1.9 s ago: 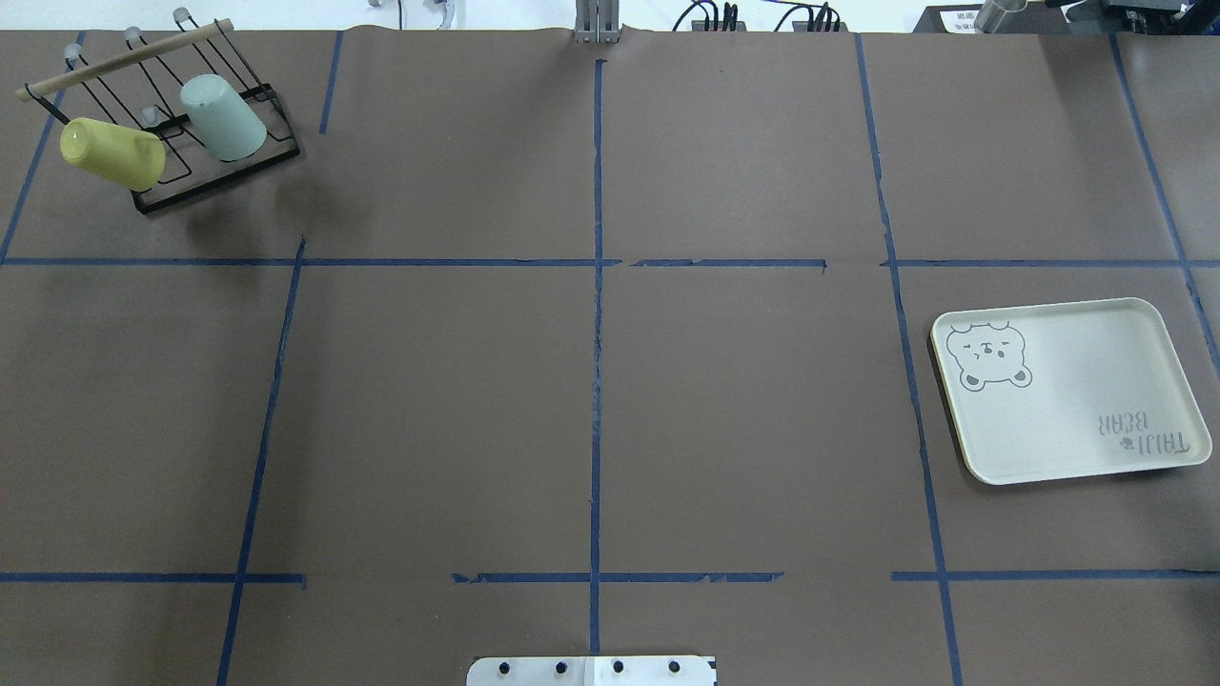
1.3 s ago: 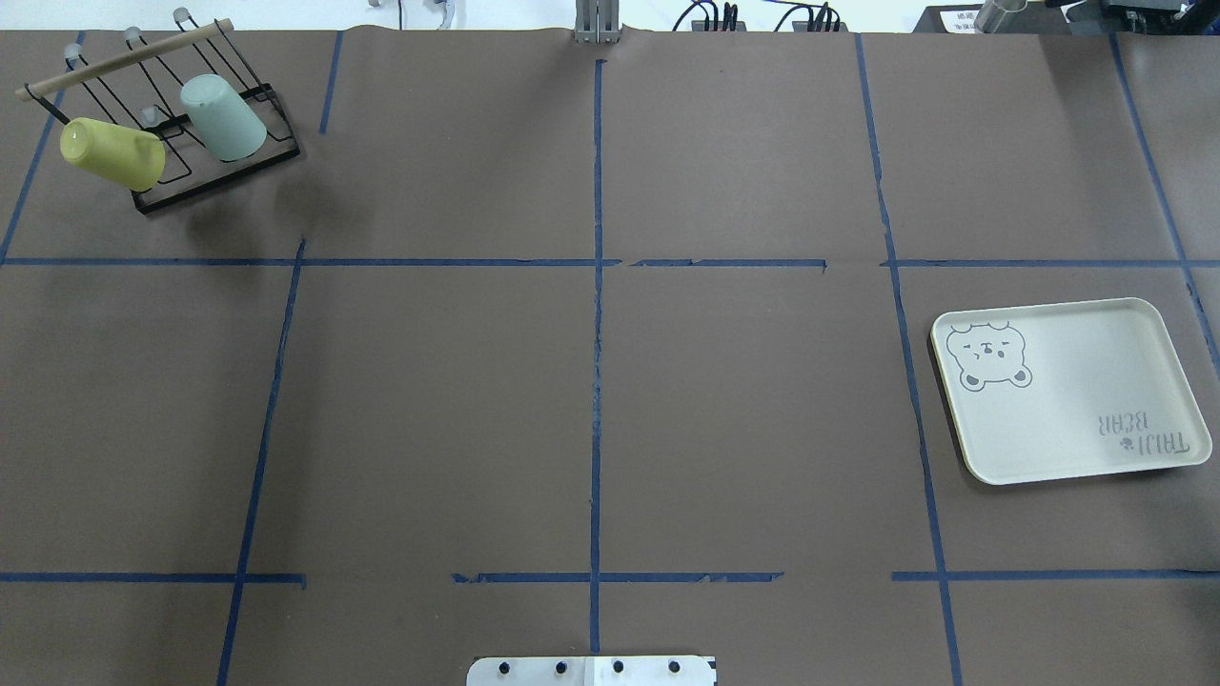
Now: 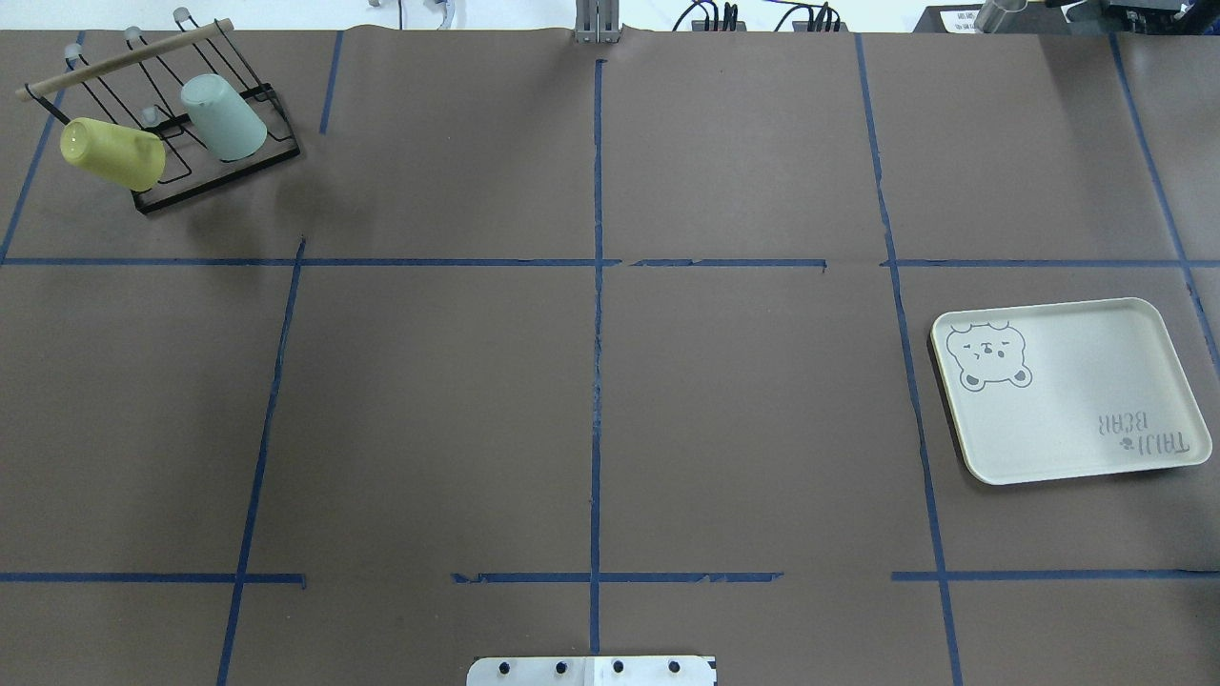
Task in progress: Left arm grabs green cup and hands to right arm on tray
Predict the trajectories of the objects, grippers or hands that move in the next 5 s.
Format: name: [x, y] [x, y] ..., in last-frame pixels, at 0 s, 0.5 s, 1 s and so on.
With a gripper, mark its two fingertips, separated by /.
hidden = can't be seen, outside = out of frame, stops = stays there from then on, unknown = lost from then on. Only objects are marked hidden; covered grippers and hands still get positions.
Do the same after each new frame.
pale green cup: [223, 116] [223, 116] [223, 116] [223, 116] [223, 116] [223, 116] [223, 116] [223, 116] [228, 116] [204, 86] [170, 52]
robot's left gripper: outside [76, 85]/[150, 86] [161, 73]/[234, 73] [190, 87]/[258, 86] [192, 96]/[260, 96] [199, 103]/[266, 103] [199, 107]/[267, 108] [201, 107]/[266, 108] [210, 105]/[258, 105] [184, 77]/[232, 74] [142, 39]/[190, 31]

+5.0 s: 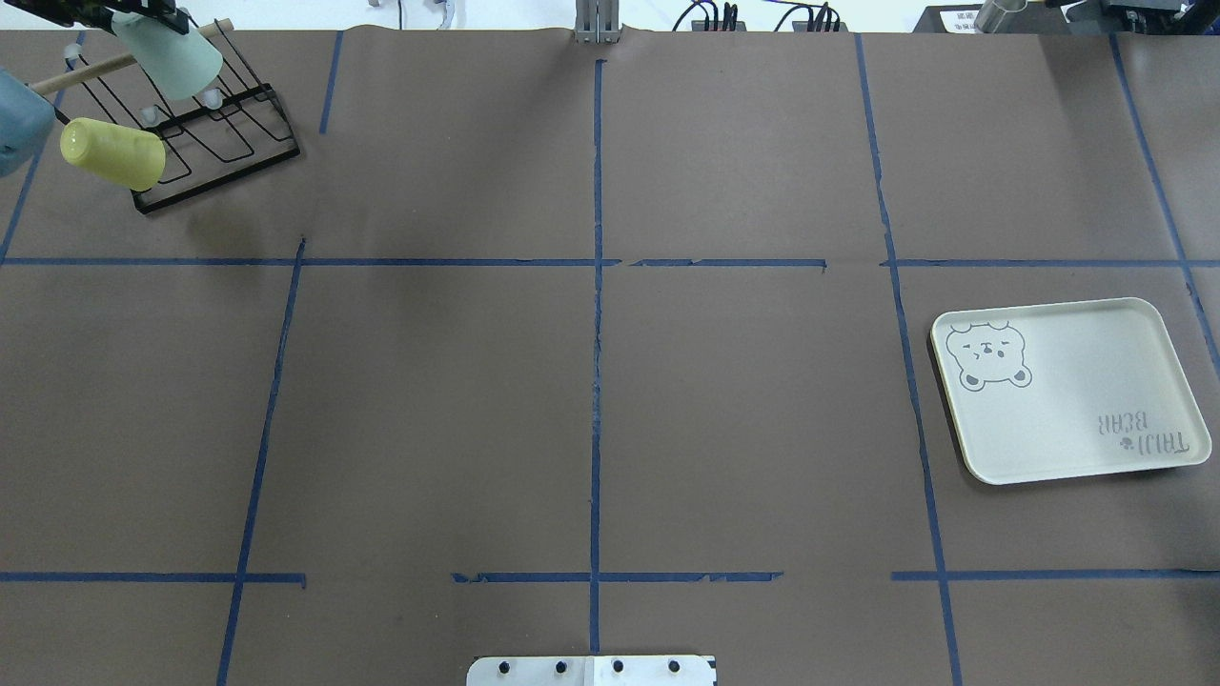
pale green cup: [170, 51] [208, 71] [267, 121] [344, 178] [394, 205] [436, 255] [474, 300] [510, 315] [534, 334] stops
robot's left gripper: [142, 39]/[190, 31] [180, 60]/[224, 42] [252, 127]/[285, 98] [324, 181]/[345, 141] [377, 212]/[389, 160] [415, 258]/[424, 205] [451, 303]/[461, 253] [489, 319]/[499, 267] [516, 339]/[525, 286] stops
robot's right gripper: outside outside [1150, 244]/[1211, 263] [918, 221]/[960, 259] [814, 272]/[830, 315] [657, 276]/[675, 320] [599, 256]/[621, 307] [588, 254]/[609, 309] [582, 259]/[602, 314] [558, 270]/[579, 325] [547, 277]/[566, 322]

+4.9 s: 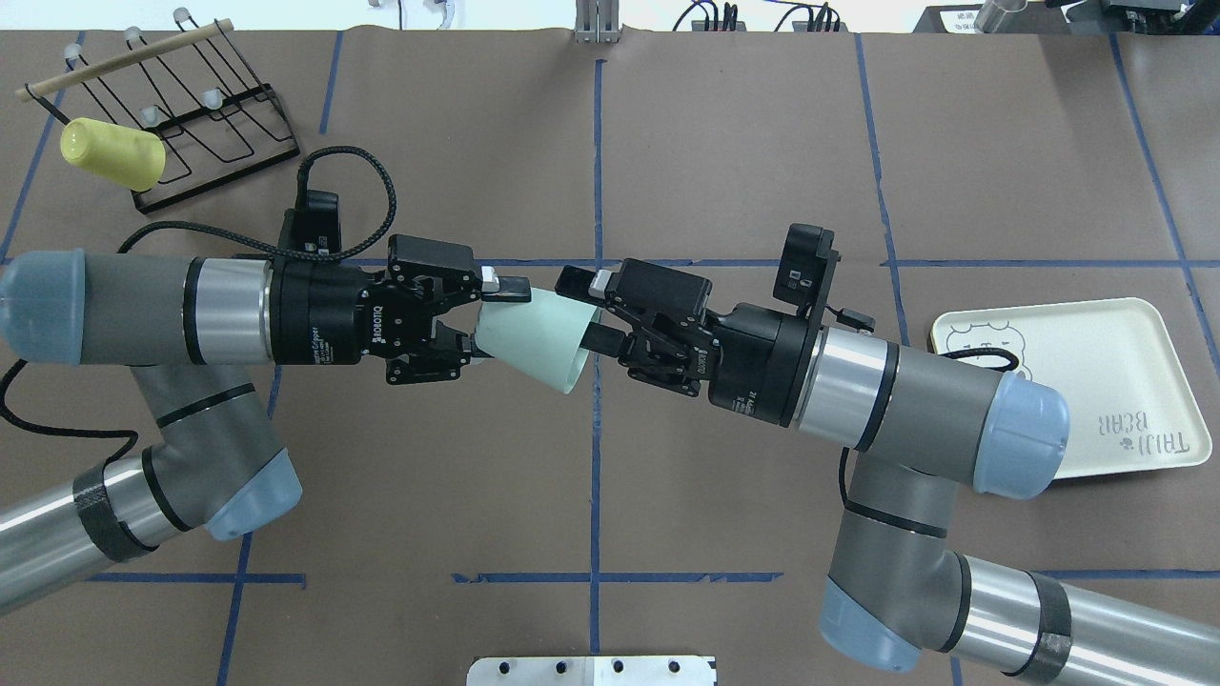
pale green cup: [538, 337] [538, 337] [541, 336] [544, 335] [547, 333] [550, 333] [553, 334] [591, 333] [711, 321] [908, 295] [1087, 281]
robot's left gripper: [519, 341]/[528, 288] [521, 340]/[530, 287] [528, 336]/[538, 282] [532, 336]/[542, 281] [533, 336]/[543, 280] [532, 336]/[546, 259] [538, 268]/[553, 187] [497, 226]/[528, 159] [397, 238]/[457, 201] [225, 254]/[303, 259] outside/[23, 295]
robot's right gripper: [551, 274]/[572, 326] [541, 282]/[556, 316] [536, 287]/[551, 320] [534, 295]/[545, 318] [536, 303]/[540, 311] [537, 304]/[538, 306] [538, 306]/[539, 308] [570, 303]/[572, 305] [681, 309]/[684, 310] [876, 295]/[879, 294] [1087, 282]/[1091, 281]

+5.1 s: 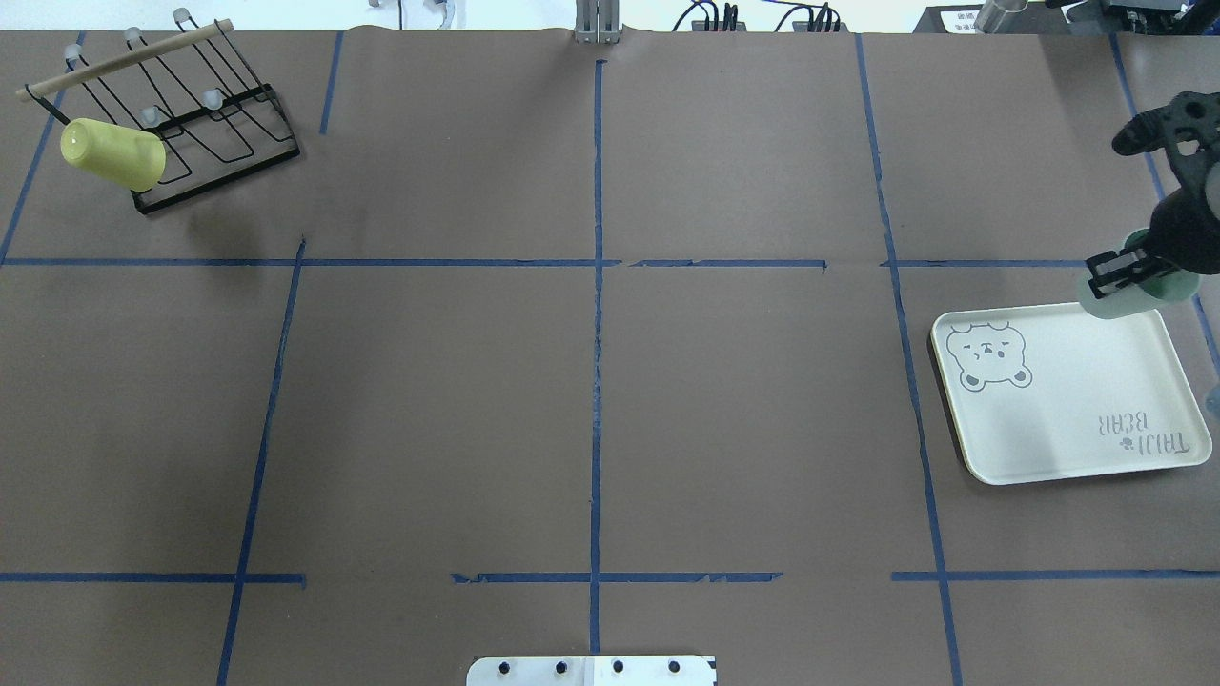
pale green cup: [1136, 278] [1176, 304] [1139, 322] [1090, 345] stops
robot's right gripper: [1133, 288]/[1136, 287] [1188, 317]/[1191, 316] [1140, 325]/[1143, 325] [1091, 360]/[1124, 355] [1075, 363]/[1146, 352] [1154, 340]/outside outside outside outside stops

